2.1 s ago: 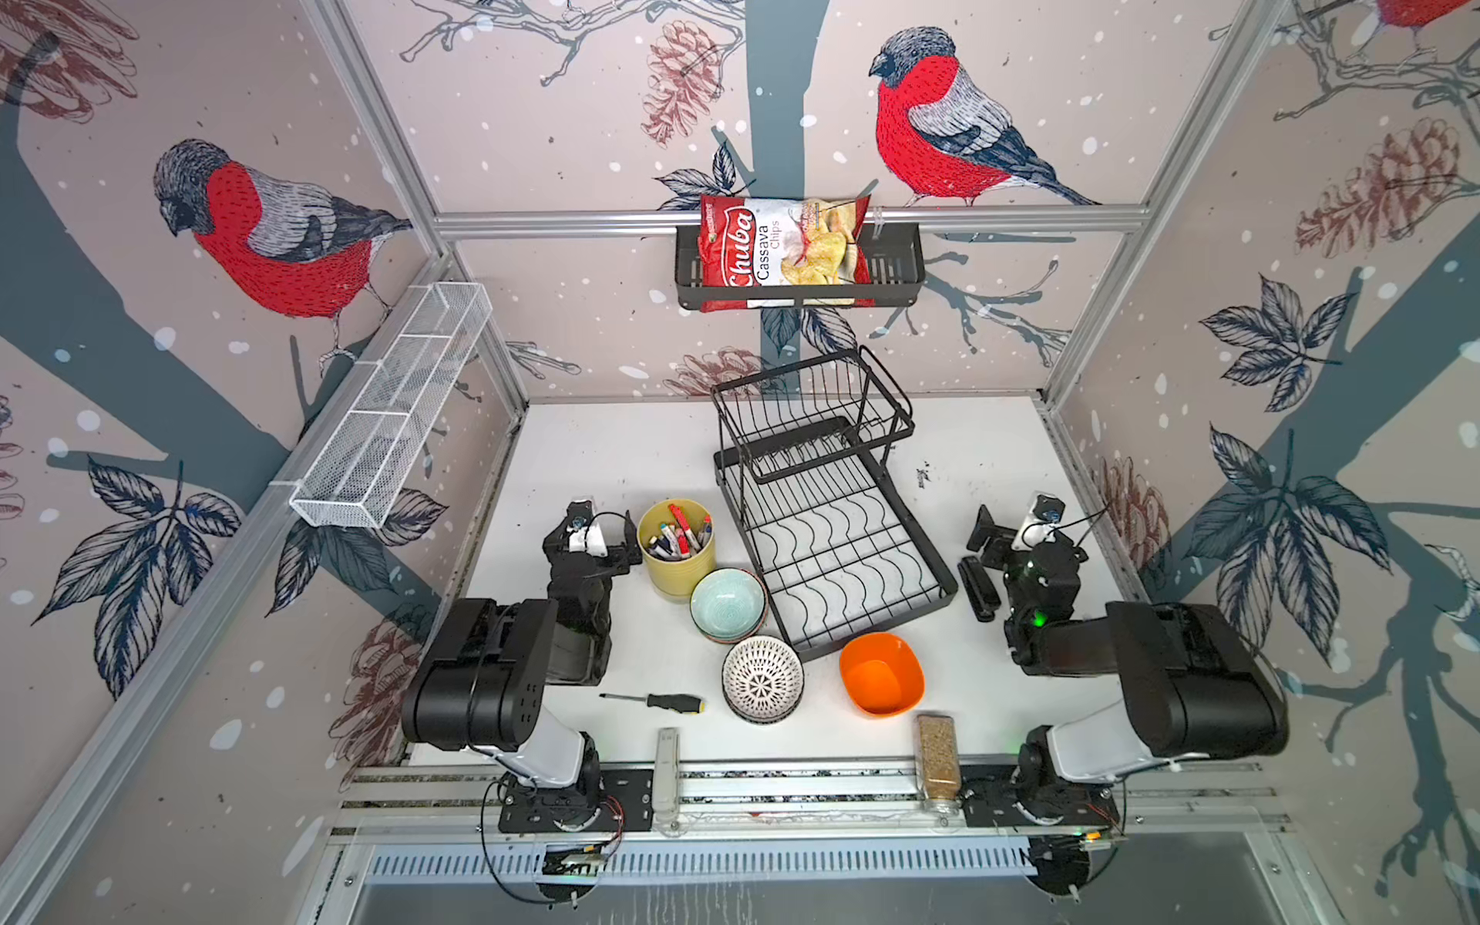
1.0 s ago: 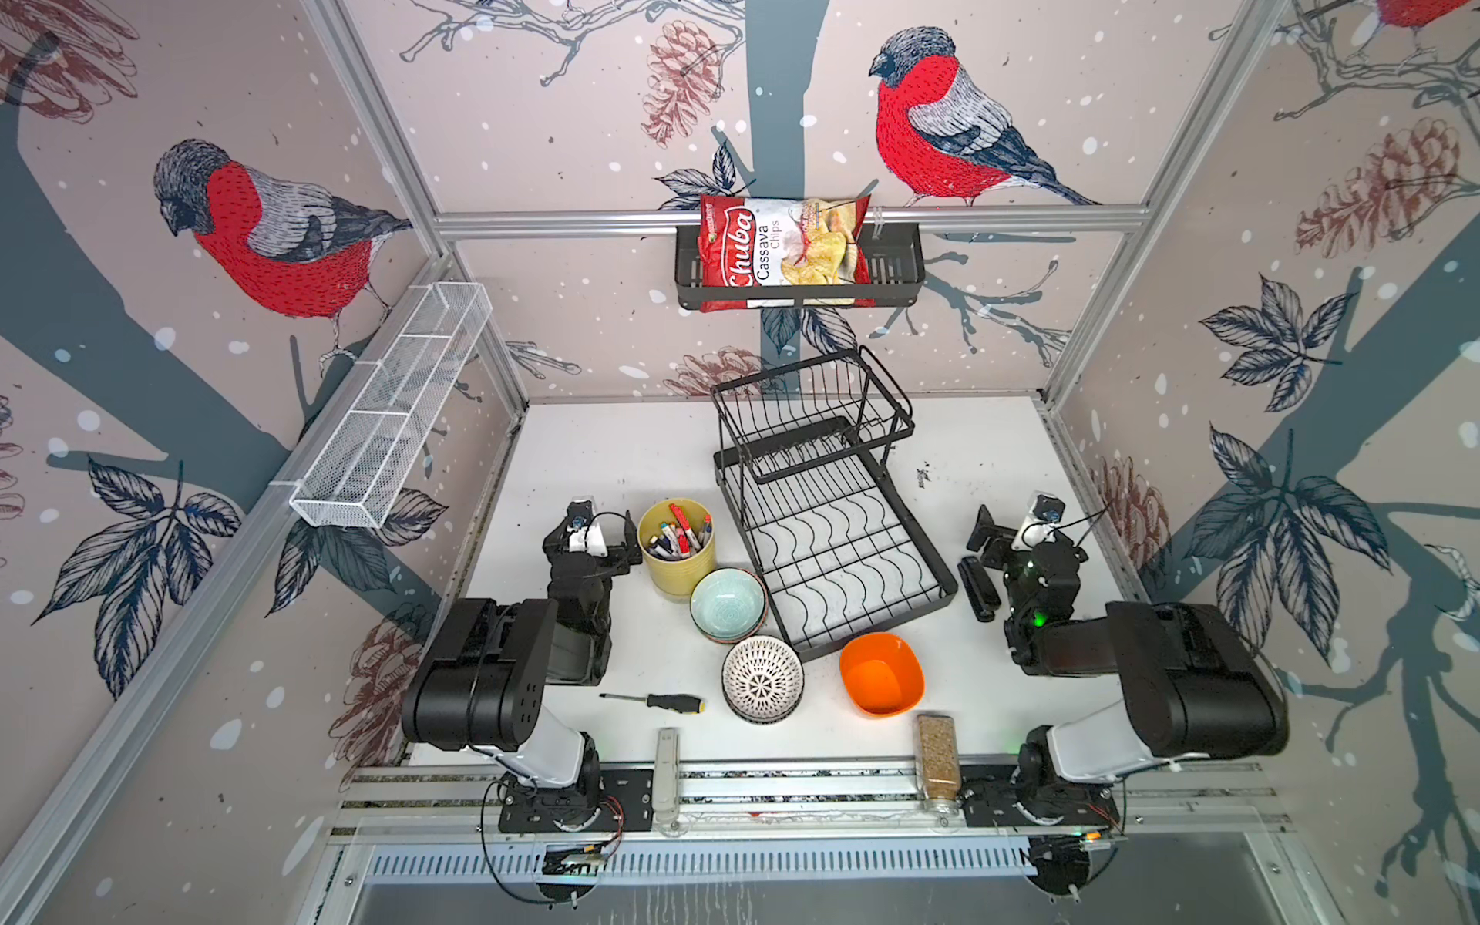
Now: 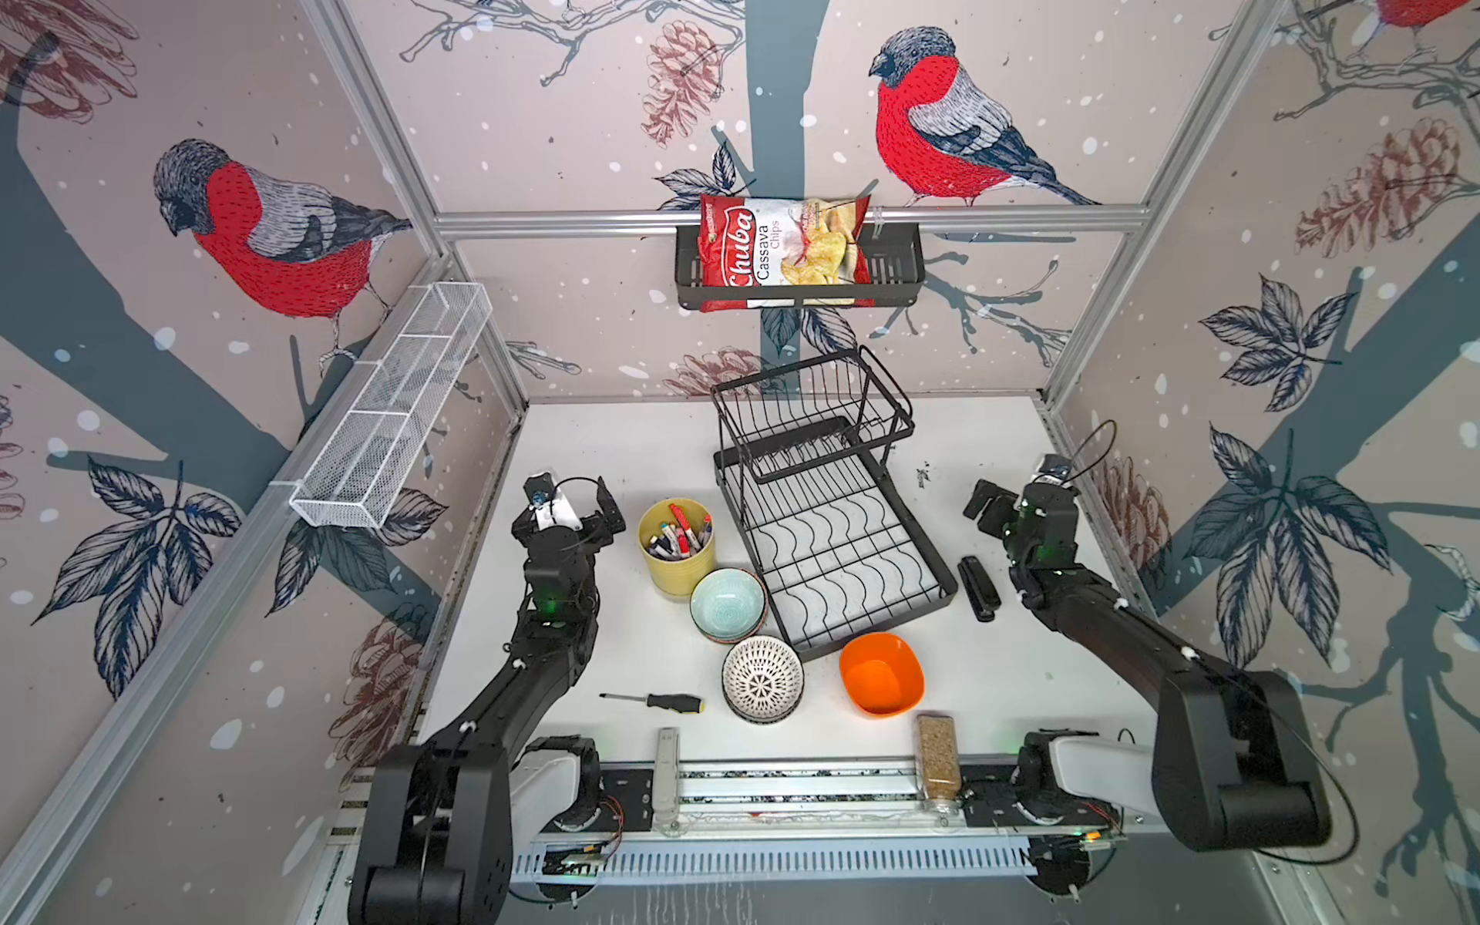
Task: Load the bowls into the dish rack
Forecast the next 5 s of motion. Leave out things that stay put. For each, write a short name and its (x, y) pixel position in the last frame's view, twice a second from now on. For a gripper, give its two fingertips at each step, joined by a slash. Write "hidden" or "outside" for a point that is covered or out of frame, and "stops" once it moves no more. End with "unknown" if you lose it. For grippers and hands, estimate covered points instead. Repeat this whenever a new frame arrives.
orange bowl: (881, 673) (881, 673) (881, 673) (881, 673) (881, 673) (881, 673) (881, 662) (877, 653) (866, 642) (854, 617) (844, 570)
robot's left gripper: (540, 498)/(600, 481) (582, 505)/(640, 485) (640, 531)/(698, 521) (681, 539)/(737, 536) (688, 534)/(743, 532) (693, 534)/(748, 533) (697, 533)/(750, 532) (699, 533)/(753, 533) (699, 533)/(753, 533) (712, 532)/(763, 533) (736, 519)/(782, 525)
robot's right gripper: (979, 484)/(1034, 506) (924, 528)/(982, 541) (915, 560)/(973, 571) (892, 590)/(943, 597) (885, 626)/(927, 631) (892, 644)/(915, 647) (901, 648)/(908, 649) (904, 647)/(907, 647) (893, 634)/(896, 634) (883, 613)/(885, 613) (880, 559)/(883, 559)

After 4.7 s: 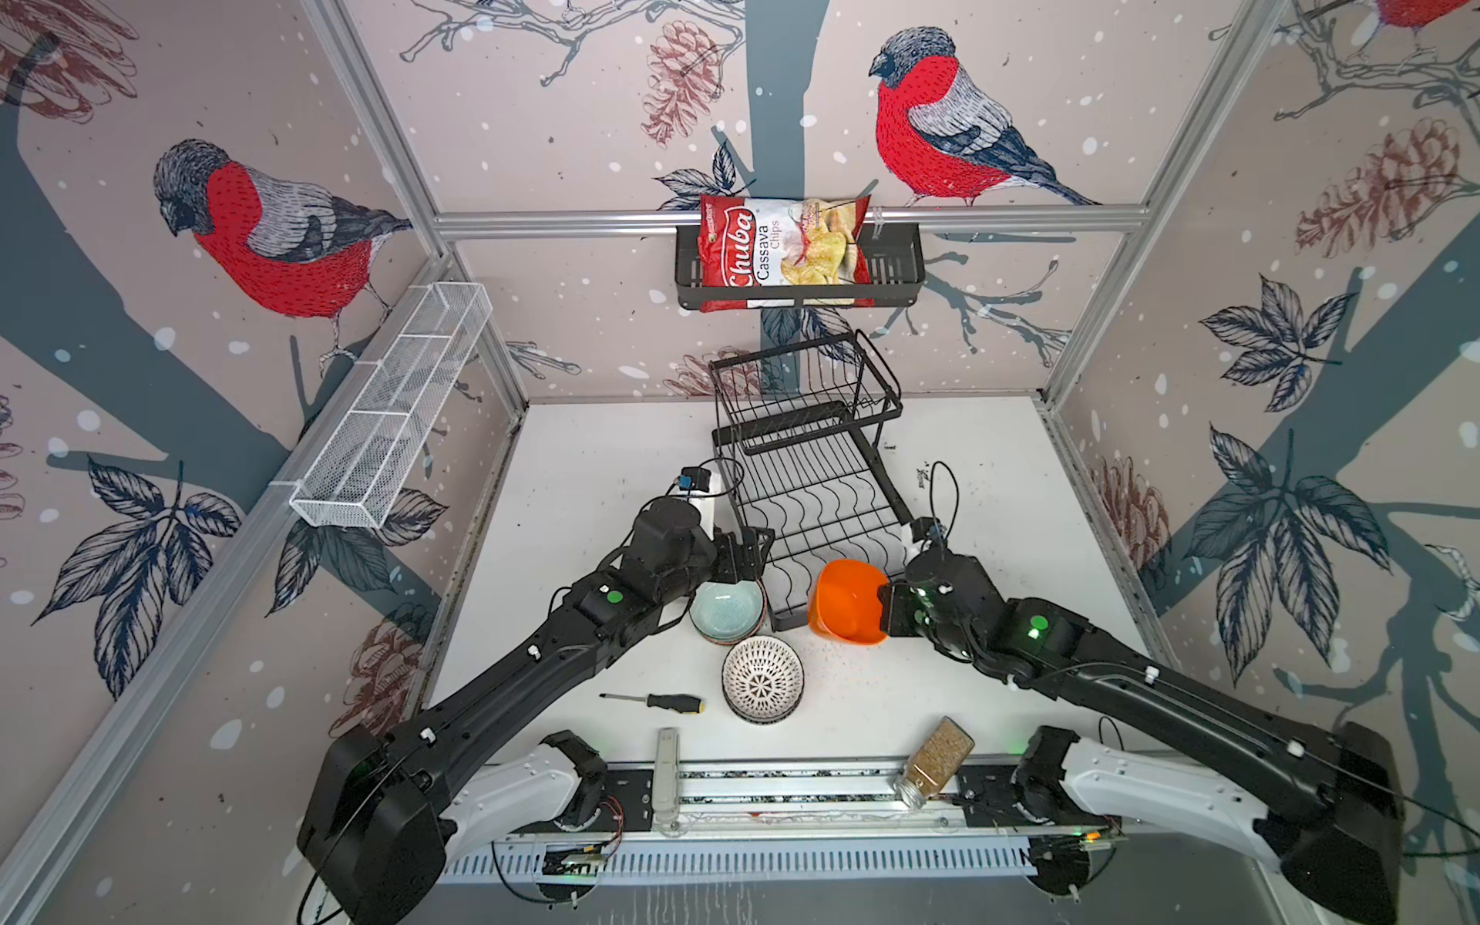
orange bowl: (849, 601) (839, 543) (812, 525) (807, 527) (805, 527) (789, 525) (777, 521) (779, 516) stops
robot's left gripper: (724, 532)/(773, 535) (743, 521)/(787, 527) (771, 513)/(802, 518) (775, 513)/(785, 514) (775, 514)/(779, 514) (761, 508)/(764, 508) (746, 503)/(748, 504) (752, 497)/(755, 497) stops
robot's right gripper: (879, 591)/(881, 592) (872, 533)/(875, 533) (846, 514)/(849, 513) (844, 514)/(847, 514) (839, 512)/(843, 511) (825, 501)/(863, 494) (818, 513)/(865, 495) (787, 539)/(818, 514) (776, 533)/(805, 511) stops

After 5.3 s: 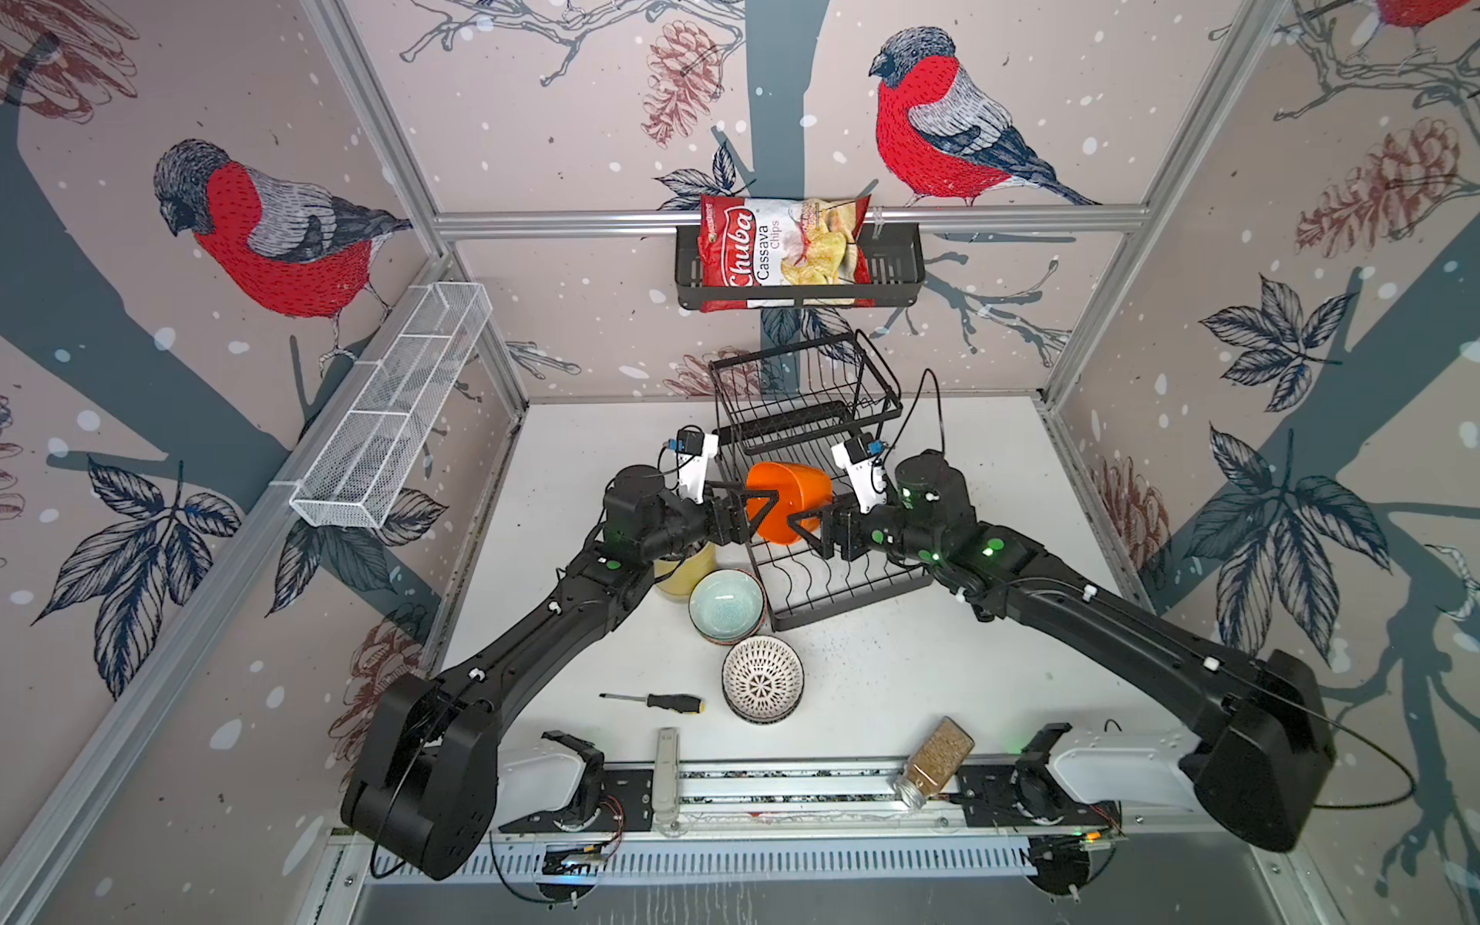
orange bowl: (786, 502) (814, 502) (828, 481) (835, 469) (821, 473) (806, 469) (796, 463) (789, 456) stops
robot's left gripper: (743, 487)/(777, 496) (714, 481)/(758, 487) (689, 491)/(738, 494) (683, 498)/(733, 502) (682, 500)/(732, 503) stops
robot's right gripper: (789, 519)/(821, 505) (805, 517)/(845, 504) (814, 503)/(857, 487) (816, 498)/(853, 475) (812, 505)/(840, 478) (800, 497)/(822, 469) (796, 485)/(816, 457) (794, 480)/(811, 450) (796, 483)/(815, 448) (805, 479)/(824, 442) (814, 488)/(828, 448)

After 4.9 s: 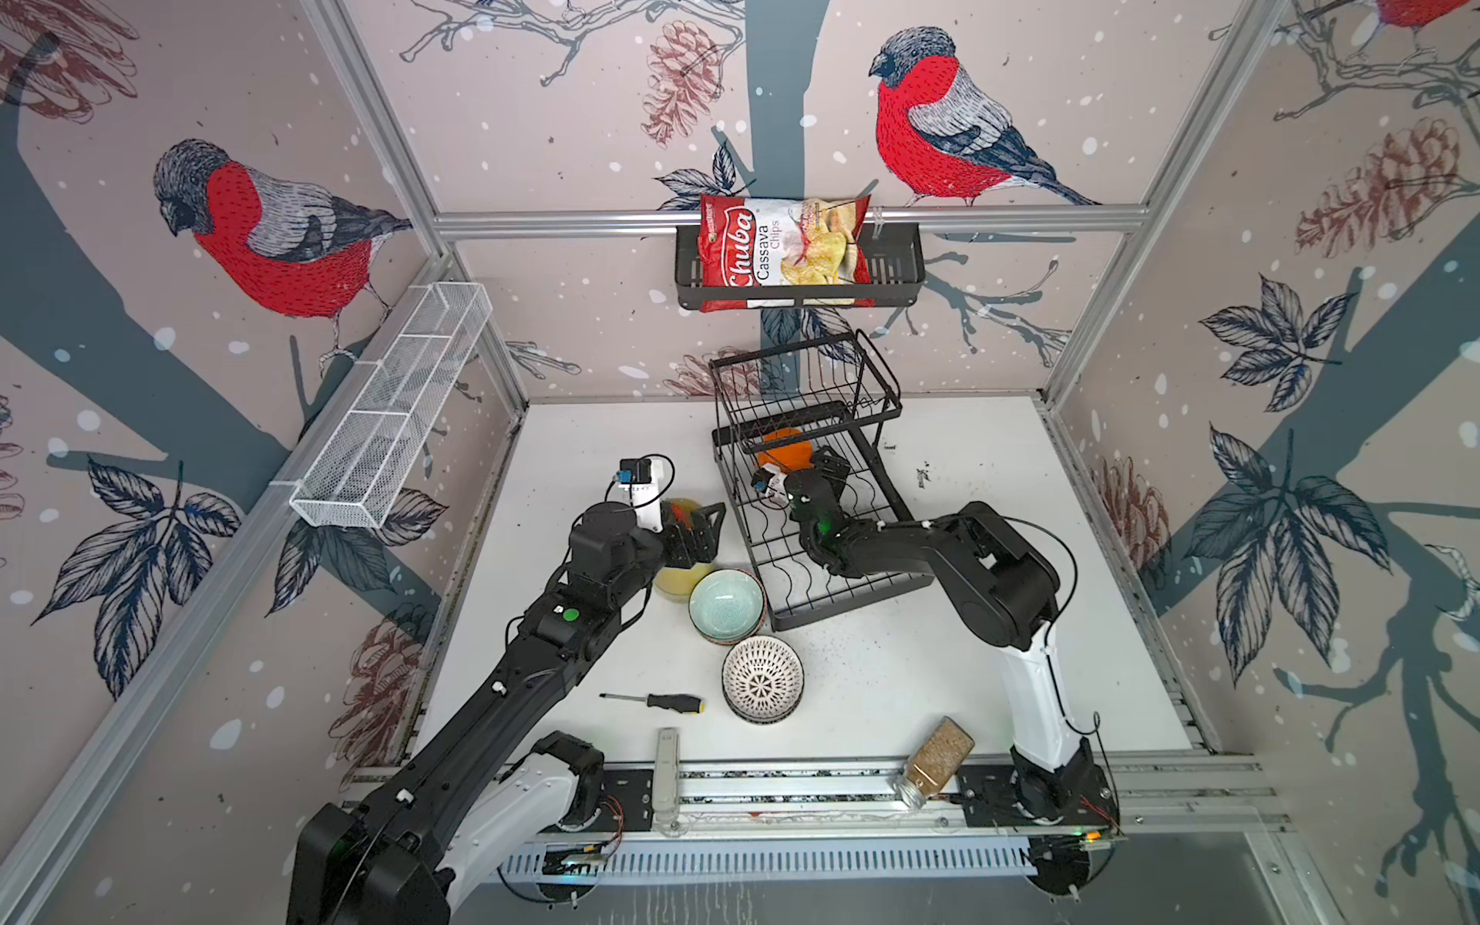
robot's left gripper: (673, 505)/(724, 507) (672, 509)/(723, 511) (672, 512)/(722, 514) (669, 515)/(720, 515) (661, 521)/(713, 517) (663, 541)/(716, 535) (680, 595)/(738, 596) (692, 639)/(746, 645) (712, 657)/(746, 662) (717, 669)/(735, 671) (727, 670)/(733, 670)
robot's right gripper: (812, 488)/(827, 449) (815, 484)/(831, 444) (805, 478)/(829, 442) (809, 482)/(842, 449) (812, 506)/(855, 478) (808, 510)/(861, 497) (817, 515)/(876, 510) (872, 492)/(937, 501) (856, 518)/(921, 517) (859, 526)/(920, 524) (870, 529)/(929, 530)

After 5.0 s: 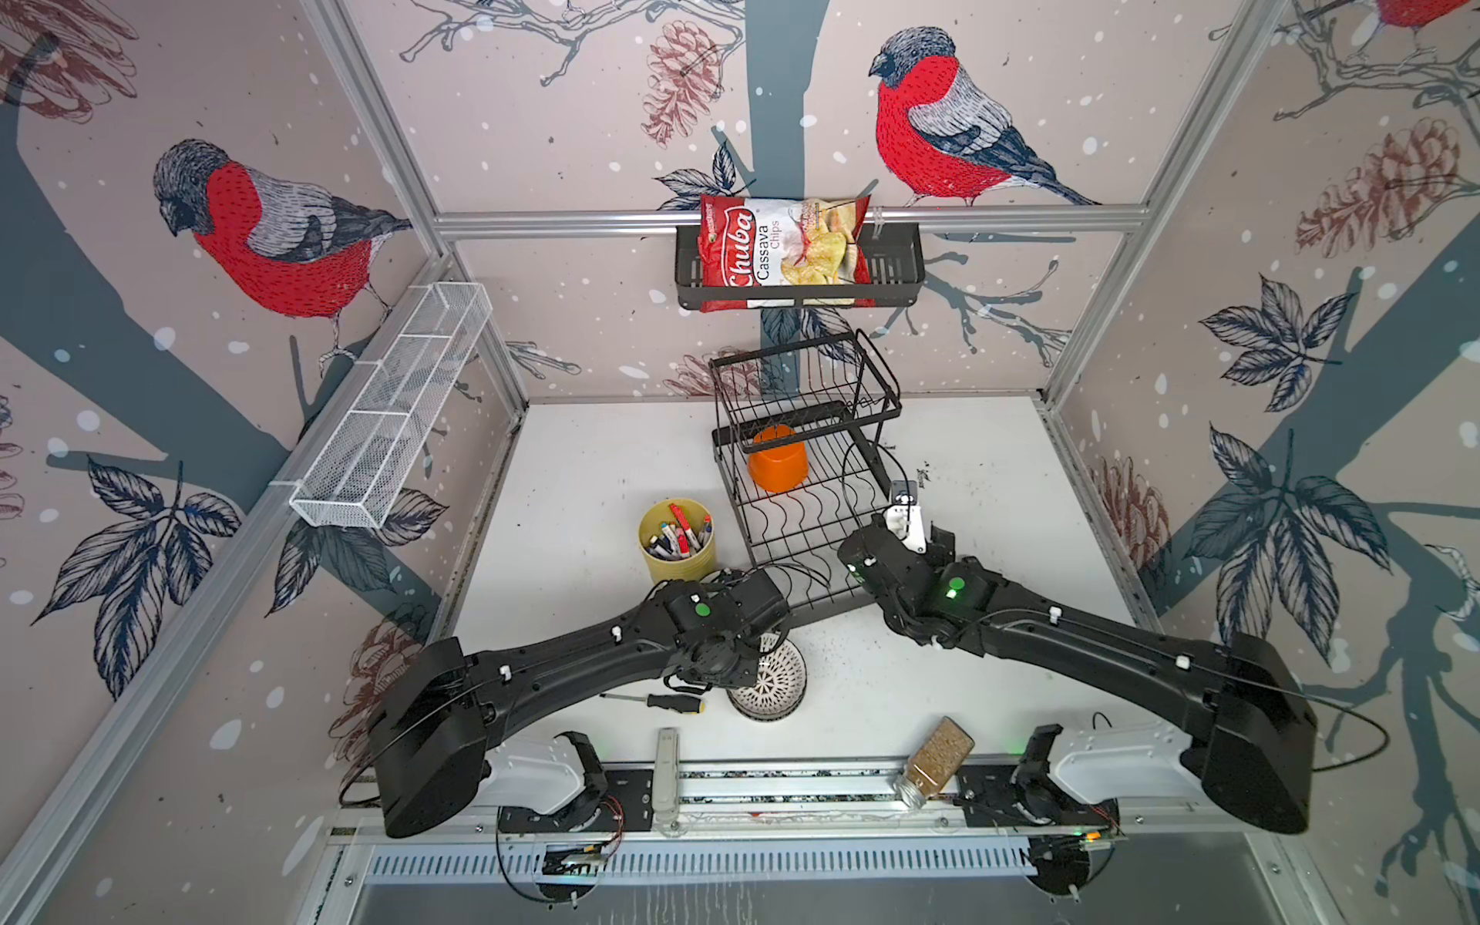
robot's right gripper: (870, 529)/(929, 530) (868, 530)/(928, 531) (860, 533)/(918, 532) (855, 535)/(912, 533) (853, 538)/(910, 535) (853, 540)/(910, 537) (854, 543)/(911, 539) (853, 543)/(910, 540) (847, 549)/(903, 543) (814, 568)/(861, 552) (793, 631)/(822, 608)

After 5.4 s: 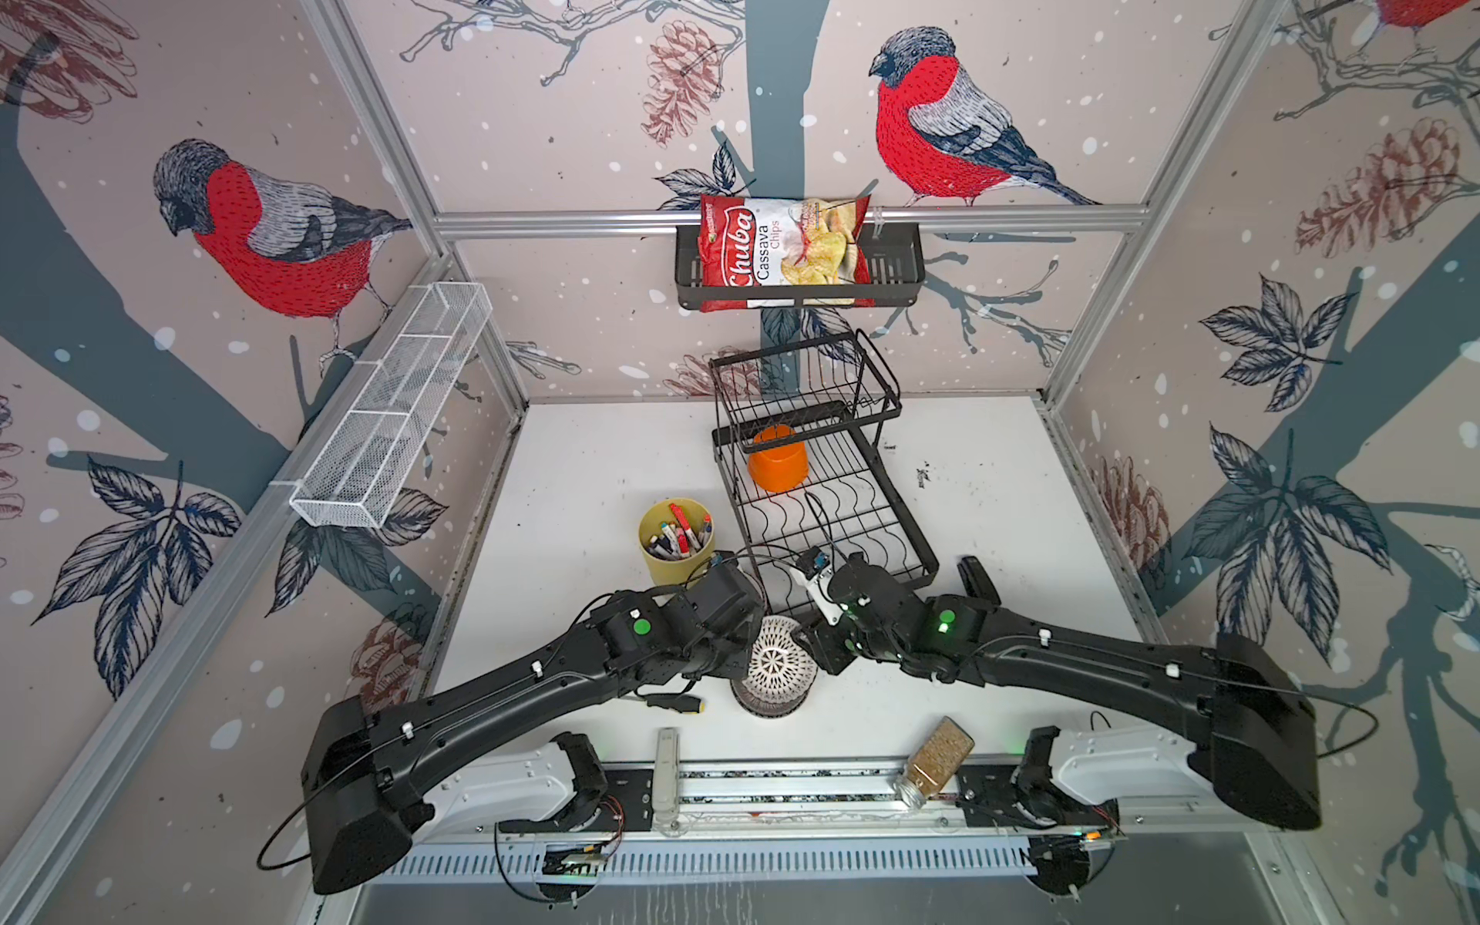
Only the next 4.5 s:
white patterned bowl: (777, 659) (773, 657) (782, 627) (802, 578) (832, 527) (843, 509) (844, 497) (844, 488) stops
robot's left gripper: (737, 648)/(739, 648) (736, 646)/(737, 646) (721, 631)/(755, 636) (704, 567)/(765, 570) (702, 522)/(759, 522) (713, 524)/(767, 525) (713, 528)/(766, 530) stops
robot's right gripper: (792, 637)/(812, 621) (794, 632)/(797, 629) (797, 618)/(800, 616) (834, 559)/(837, 558) (872, 513)/(876, 512) (879, 499)/(882, 498) (877, 487)/(880, 486) (872, 472)/(874, 471) (870, 468)/(872, 467) (862, 463)/(864, 462)

